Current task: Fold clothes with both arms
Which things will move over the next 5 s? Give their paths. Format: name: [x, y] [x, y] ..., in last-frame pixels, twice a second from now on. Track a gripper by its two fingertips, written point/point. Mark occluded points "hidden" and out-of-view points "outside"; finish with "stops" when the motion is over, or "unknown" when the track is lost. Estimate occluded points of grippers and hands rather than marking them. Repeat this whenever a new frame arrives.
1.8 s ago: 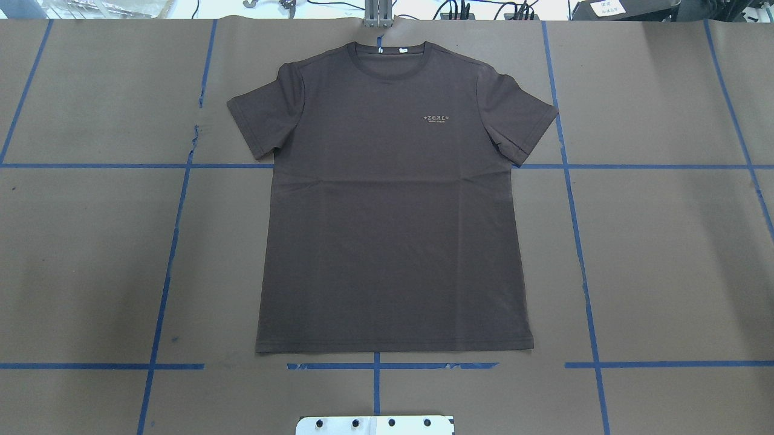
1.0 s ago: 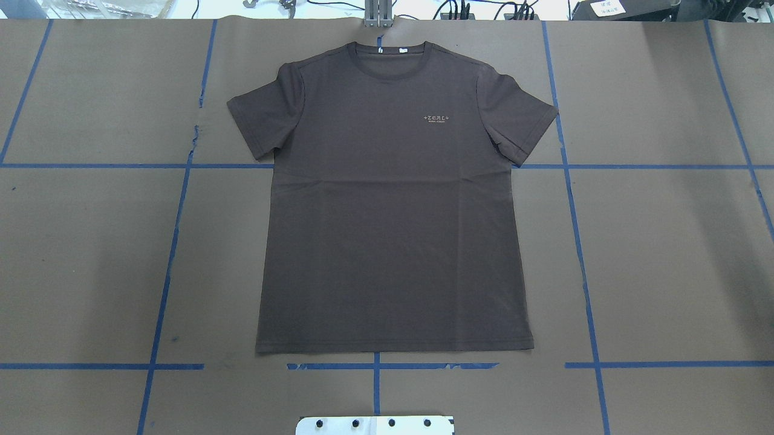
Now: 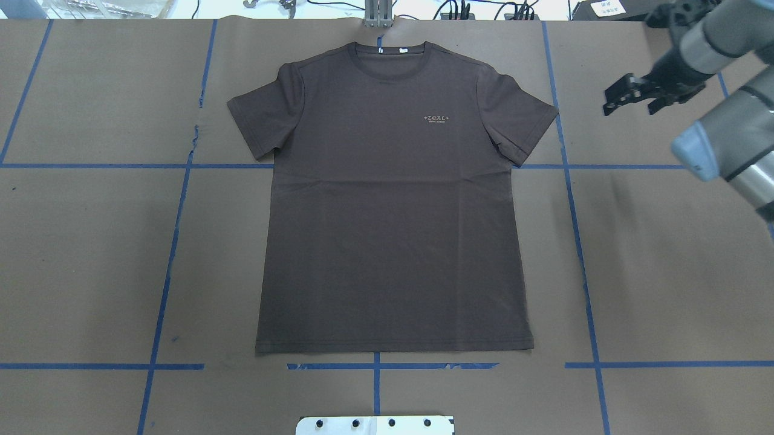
robot's left gripper: outside outside outside outside outside outside outside outside outside outside/[18, 47] [122, 77]/[168, 75]
robot's right gripper: [603, 111]/[644, 110] [542, 95]/[581, 97] [538, 104]/[575, 106] [536, 111]/[570, 112] [534, 110]/[565, 111] [544, 113]/[552, 113] [533, 101]/[534, 101] [458, 94]/[458, 94] [420, 110]/[431, 109] [425, 99]/[463, 96] [507, 79]/[550, 81]

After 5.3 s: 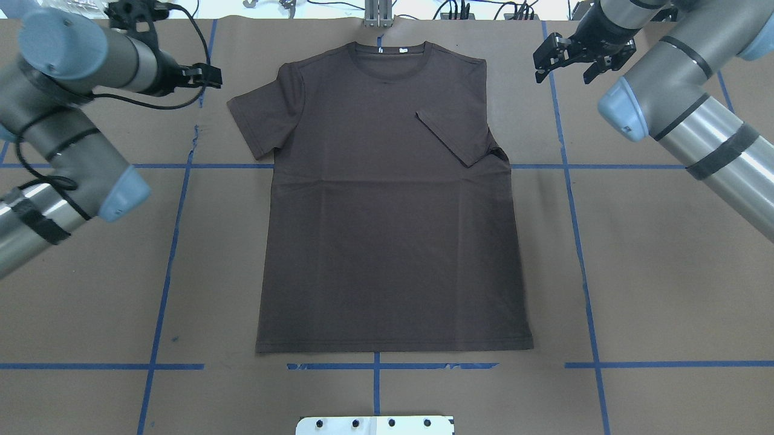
robot's left gripper: [177, 87]/[220, 84] [214, 100]/[253, 97] [216, 103]/[255, 100] [215, 101]/[252, 99] [222, 100]/[247, 99] [231, 99]/[242, 98] [242, 96]/[242, 96] [232, 94]/[242, 94] [214, 92]/[249, 92] [212, 100]/[251, 99] [216, 105]/[254, 103]

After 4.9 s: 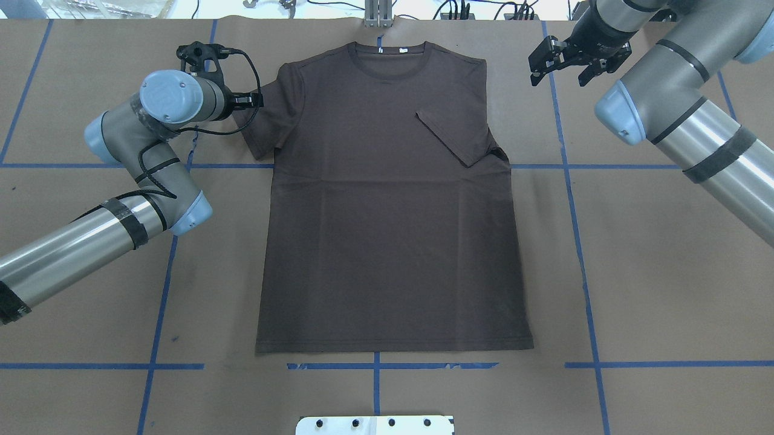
robot's left gripper: [215, 104]/[254, 103] [225, 104]/[251, 103] [238, 103]/[241, 103] [262, 100]/[263, 100] [319, 92]/[319, 92] [340, 94]/[341, 94] [346, 97]/[347, 97] [338, 99]/[367, 91] [293, 125]/[335, 118] [239, 148]/[283, 143] [232, 152]/[276, 148]
robot's right gripper: [534, 83]/[578, 83] [533, 82]/[577, 83] [533, 82]/[577, 83] [533, 83]/[577, 83] [534, 82]/[578, 83] [534, 82]/[578, 83] [534, 82]/[577, 83] [535, 85]/[578, 86] [525, 150]/[571, 155] [519, 257]/[564, 265] [518, 318]/[564, 324]

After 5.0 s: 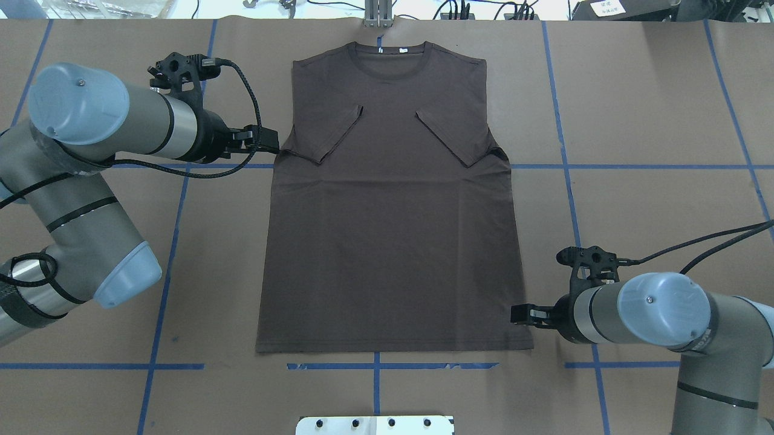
robot's left gripper: [232, 152]/[276, 148] [233, 151]/[277, 146] [232, 150]/[276, 145] [230, 149]/[275, 145] [228, 148]/[273, 143] [227, 148]/[272, 143] [231, 191]/[274, 178] [259, 311]/[298, 289] [247, 349]/[289, 325] [245, 357]/[284, 336] [255, 353]/[277, 341]
robot's right gripper: [518, 319]/[563, 326] [510, 336]/[557, 341] [504, 343]/[549, 348] [502, 343]/[542, 347] [509, 341]/[531, 343] [519, 339]/[520, 340] [515, 329]/[516, 330] [508, 322]/[509, 322] [502, 319]/[503, 319] [503, 317]/[504, 317] [506, 312]/[507, 312]

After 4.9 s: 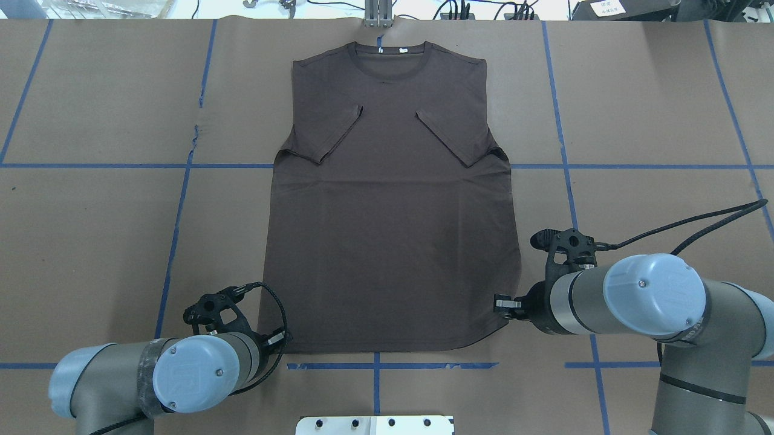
dark brown T-shirt: [391, 203] [391, 203] [390, 203] [384, 220] [380, 276] [374, 252] [373, 220] [371, 205] [369, 196] [368, 192] [368, 189]
robot's left gripper: [253, 354]/[278, 340] [260, 351]/[273, 344] [267, 347]/[268, 347] [257, 365]/[258, 364] outside [233, 384]/[235, 384] [228, 289]/[229, 289] [230, 202]/[231, 202] [232, 159]/[233, 159] [227, 153]/[228, 153] [230, 146]/[230, 146]
robot's right gripper: [505, 313]/[506, 313] [507, 310]/[508, 310] [508, 309]/[509, 309] [523, 325]/[524, 325] [549, 370]/[550, 370] [524, 297]/[525, 297] [496, 195]/[497, 196] [478, 140]/[479, 141] [471, 114]/[473, 115] [473, 109]/[475, 110] [465, 101]/[466, 101]

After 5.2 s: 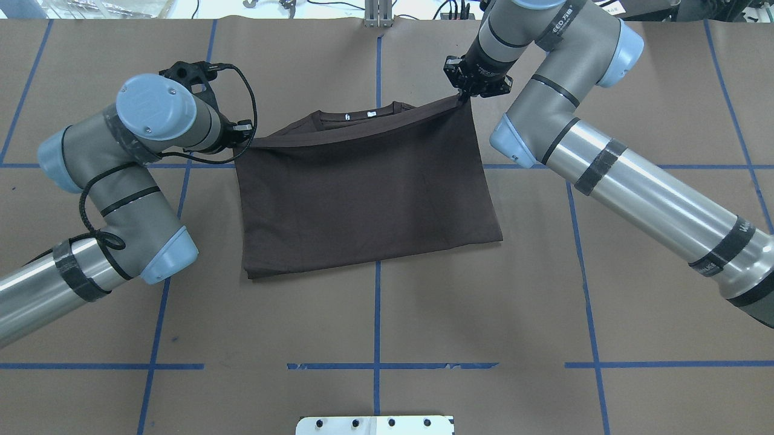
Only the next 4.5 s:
dark brown T-shirt: [368, 188] [368, 186] [368, 185] [368, 186] [368, 186] [368, 186] [368, 186] [367, 186] [380, 199] [437, 271]
robot's left gripper: [232, 142]/[232, 142] [235, 130]/[236, 130] [233, 126]/[233, 125] [221, 127]/[246, 122] [216, 126]/[259, 116] [219, 124]/[263, 113] [220, 122]/[264, 112] stops
robot's right gripper: [462, 99]/[463, 99] [460, 95]/[461, 96] [461, 93]/[462, 93] [451, 90]/[469, 96] [456, 132]/[497, 145] [473, 210]/[515, 219] [473, 222]/[509, 228] [483, 226]/[490, 227] [501, 252]/[502, 252] [548, 373]/[549, 373]

